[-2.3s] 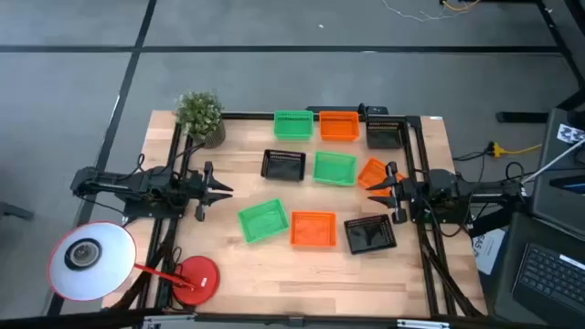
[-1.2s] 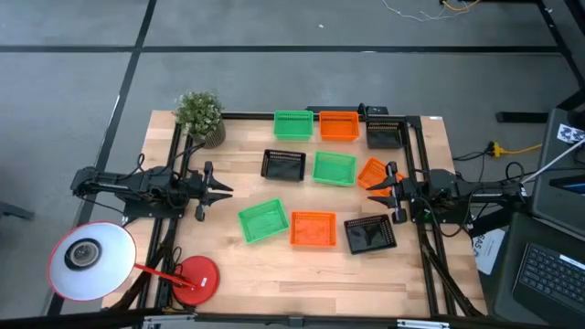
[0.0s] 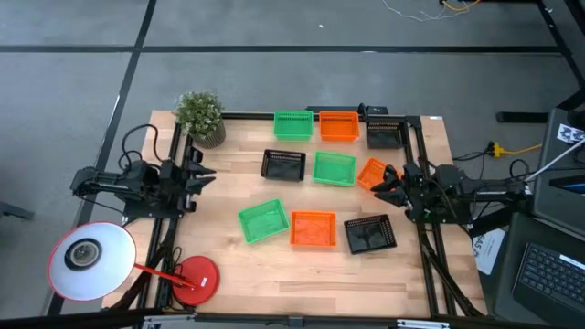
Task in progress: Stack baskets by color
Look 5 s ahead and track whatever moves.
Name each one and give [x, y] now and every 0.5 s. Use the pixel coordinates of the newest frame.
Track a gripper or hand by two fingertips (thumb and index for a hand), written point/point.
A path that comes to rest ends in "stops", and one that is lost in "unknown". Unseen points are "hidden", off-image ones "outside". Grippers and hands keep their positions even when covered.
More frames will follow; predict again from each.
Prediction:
black plastic basket: [283, 165] [283, 165] [283, 165] [284, 166] [286, 168] [286, 168] [286, 168] [312, 156] [355, 137] [398, 117] [398, 124]
robot's left gripper: [216, 171]/[215, 176] [223, 176]/[222, 181] [230, 183]/[229, 188] [230, 183]/[230, 187] [230, 183]/[230, 187] [230, 183]/[230, 187] [230, 183]/[230, 187] [230, 183]/[230, 187] [230, 183]/[230, 187] [230, 182]/[230, 187] [230, 178]/[230, 182]
robot's right gripper: [375, 195]/[372, 189] [345, 175]/[346, 169] [291, 178]/[291, 172] [286, 183]/[287, 177] [293, 185]/[294, 179] [292, 185]/[293, 179] [292, 185]/[293, 179] [292, 183]/[292, 183] [321, 156]/[321, 156] [393, 138]/[393, 138] [393, 146]/[393, 146]

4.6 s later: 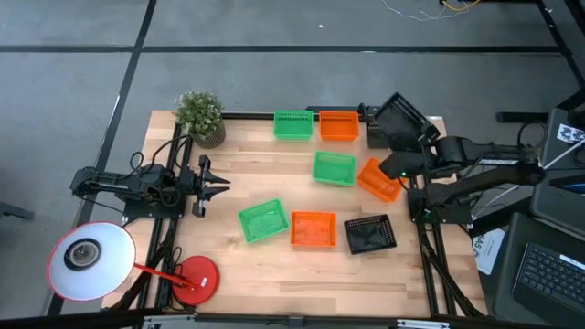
black plastic basket: [402, 121] [397, 125] [392, 129] [387, 126] [385, 129] [384, 131] stops
black plastic basket: [369, 234] [369, 234] [369, 234] [369, 234] [369, 234] [369, 234] [369, 234] [369, 234] [369, 234] [369, 234] [358, 226]
robot's right gripper: [395, 141]/[395, 141] [394, 146]/[394, 146] [394, 145]/[394, 145] [394, 141]/[394, 141] [390, 140]/[390, 140] [391, 141]/[391, 141] [389, 143]/[390, 136] [392, 170]/[395, 163] [367, 216]/[367, 209] [365, 222]/[365, 216] [354, 221]/[354, 220]

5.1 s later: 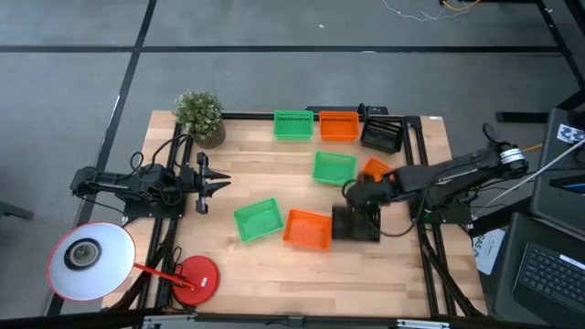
black plastic basket: [356, 224] [377, 161] [385, 137] [384, 137] [383, 134] [383, 134] [383, 134] [383, 133] [384, 130] stops
robot's right gripper: [352, 209]/[352, 208] [385, 112]/[386, 112] [389, 118]/[389, 117] [385, 123]/[386, 122] [386, 124]/[390, 117] [377, 143]/[383, 136] [384, 161]/[391, 155] [382, 151]/[390, 147] [380, 148]/[388, 145] [378, 152]/[385, 149] [377, 157]/[385, 153]

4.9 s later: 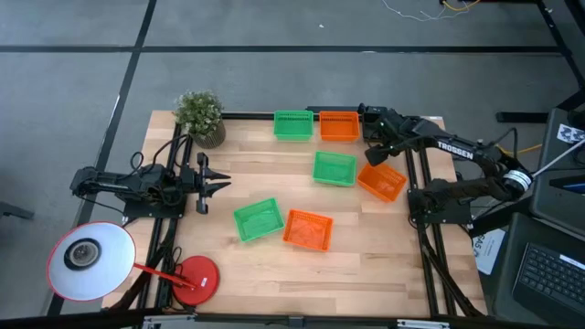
orange plastic basket: [381, 180] [381, 180] [380, 181] [374, 173] [355, 135] [338, 99] [343, 114] [342, 118] [340, 122] [338, 125] [338, 126]
hand on the right: outside outside outside outside outside [385, 307]/[387, 292] [379, 300]/[378, 286] [376, 297]/[371, 282] [376, 298]/[374, 281] [376, 300]/[378, 284] outside
robot's right gripper: [377, 155]/[384, 151] [381, 169]/[388, 164] [378, 169]/[384, 165] [377, 170]/[377, 170] [353, 96]/[353, 96] [336, 84]/[336, 84] [337, 99]/[337, 99] [335, 105]/[335, 105] [336, 110]/[336, 105] [338, 117]/[339, 111] [335, 178]/[336, 173]

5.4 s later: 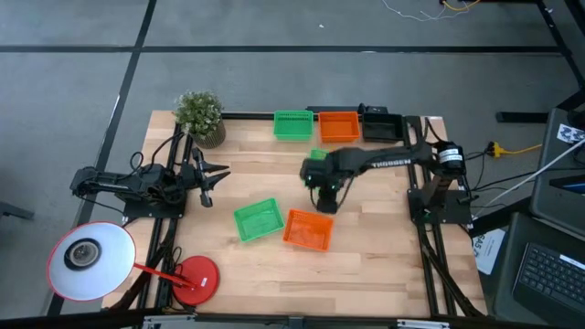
orange plastic basket: [308, 229] [308, 231] [307, 232] [306, 234] [330, 208] [351, 142] [346, 111] [343, 118] [341, 122] stops
hand on the right: outside outside outside outside outside outside [397, 300]/[397, 284] [390, 295]/[390, 279] [383, 290]/[384, 274] [375, 293]/[376, 275] [370, 303]/[374, 283]
robot's right gripper: [324, 196]/[324, 190] [311, 217]/[311, 211] [313, 223]/[314, 217] [312, 224]/[313, 219] [336, 205]/[336, 204] [357, 121]/[357, 121] [350, 98]/[350, 98] [348, 108]/[348, 108] [343, 113]/[343, 109] [344, 110]/[343, 101] [341, 111]/[340, 102]

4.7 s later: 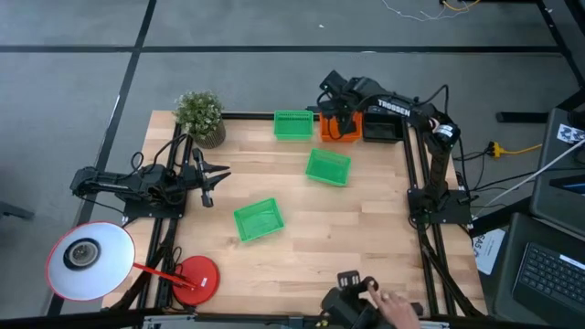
green plastic basket: [259, 219] [259, 219] [259, 219] [259, 219] [259, 219] [259, 219] [259, 219] [270, 199] [289, 166] [294, 124] [295, 116]
hand on the right: [369, 303]/[369, 284] [370, 303]/[377, 282] [371, 302]/[378, 281] [382, 323]/[391, 307] outside outside outside outside outside outside outside
robot's left gripper: [229, 167]/[231, 172] [229, 167]/[230, 172] [229, 167]/[230, 172] [226, 161]/[227, 166] [242, 168]/[243, 173] [259, 190]/[260, 194] [259, 201]/[260, 205] [260, 210]/[260, 213] [294, 160]/[294, 160] [295, 107]/[295, 107] [296, 102]/[296, 102]
robot's right gripper: [339, 115]/[338, 107] [339, 100]/[340, 91] [343, 99]/[345, 91] [360, 121]/[366, 113] [374, 149]/[382, 142] [365, 163]/[372, 157] [366, 169]/[372, 162] [366, 169]/[372, 162] [366, 173]/[372, 166] stops

